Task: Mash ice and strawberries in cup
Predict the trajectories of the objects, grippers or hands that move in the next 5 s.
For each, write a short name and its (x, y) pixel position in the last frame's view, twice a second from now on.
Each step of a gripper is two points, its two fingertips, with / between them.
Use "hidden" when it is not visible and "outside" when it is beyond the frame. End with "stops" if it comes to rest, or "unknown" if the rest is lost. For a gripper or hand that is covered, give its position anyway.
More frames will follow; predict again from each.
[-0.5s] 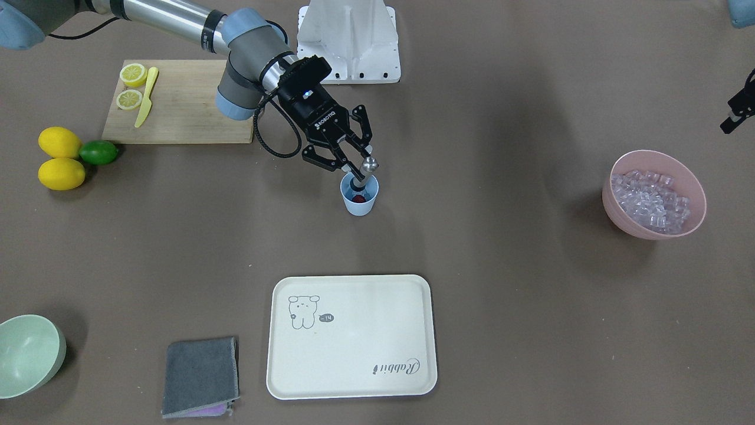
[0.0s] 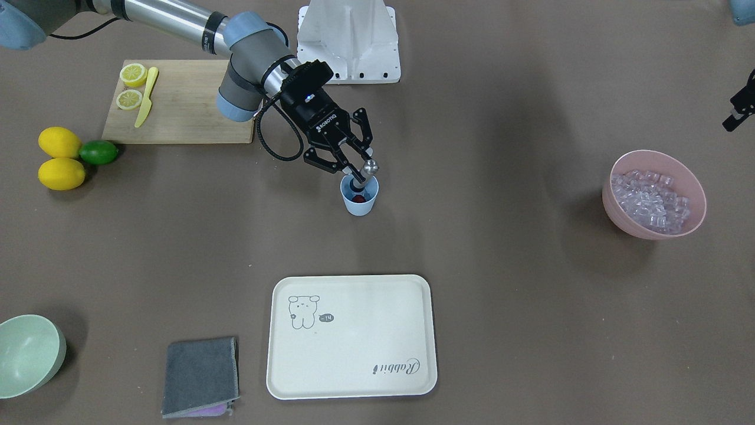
steel muddler with black tip: (363, 177) (364, 178) (364, 180) (364, 180) (363, 178) (363, 176) (301, 196) (188, 235) (138, 248) (124, 246) (113, 245)
robot's left gripper: outside/(727, 129) outside/(728, 127) outside/(728, 127) outside/(728, 127) outside/(728, 127) outside/(730, 126) outside/(740, 113) outside/(740, 99) stops
robot's right gripper: (379, 178)/(368, 188) (384, 167)/(372, 177) (382, 174)/(370, 184) (380, 182)/(368, 192) (380, 182)/(369, 192) (392, 177)/(379, 188) (341, 206)/(324, 217) (188, 261)/(170, 269) (132, 287)/(117, 291) (122, 274)/(108, 276) (106, 263)/(93, 265)

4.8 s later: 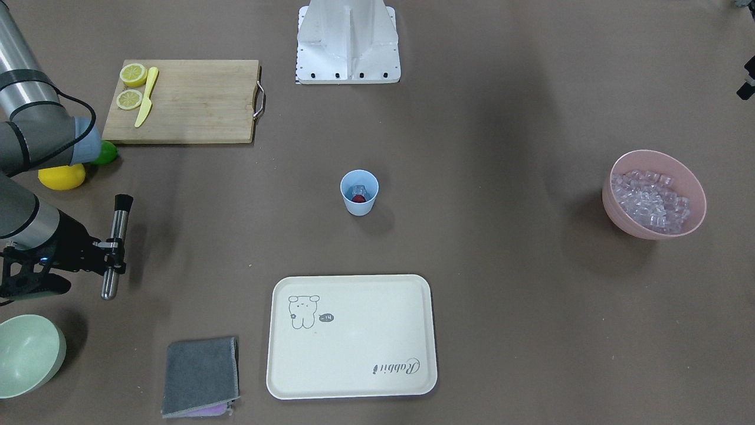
steel muddler with black tip: (116, 246) (110, 244) (104, 242) (98, 240) stops
robot's left gripper: outside/(742, 98) outside/(743, 98) outside/(744, 99) outside outside outside outside outside outside outside outside
robot's right gripper: (113, 268)/(99, 269) (102, 262)/(88, 264) (93, 263)/(60, 266) (32, 258)/outside outside outside outside outside outside outside outside

